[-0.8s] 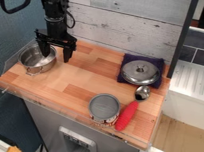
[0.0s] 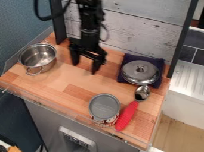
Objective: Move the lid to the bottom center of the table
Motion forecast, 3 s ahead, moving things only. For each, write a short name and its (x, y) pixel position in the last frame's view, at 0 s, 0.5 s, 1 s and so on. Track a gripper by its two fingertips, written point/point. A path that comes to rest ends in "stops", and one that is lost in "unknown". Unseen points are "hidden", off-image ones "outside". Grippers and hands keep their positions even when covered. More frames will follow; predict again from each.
silver metal lid: (140, 72) (140, 73) (140, 73) (139, 73) (134, 69) (108, 74) (77, 87)
black robot gripper: (75, 66)/(93, 74) (96, 66)/(114, 75) (117, 66)/(135, 75) (131, 68)/(142, 73) (128, 66)/(135, 69) (104, 72)/(110, 73) (73, 84)/(80, 86)

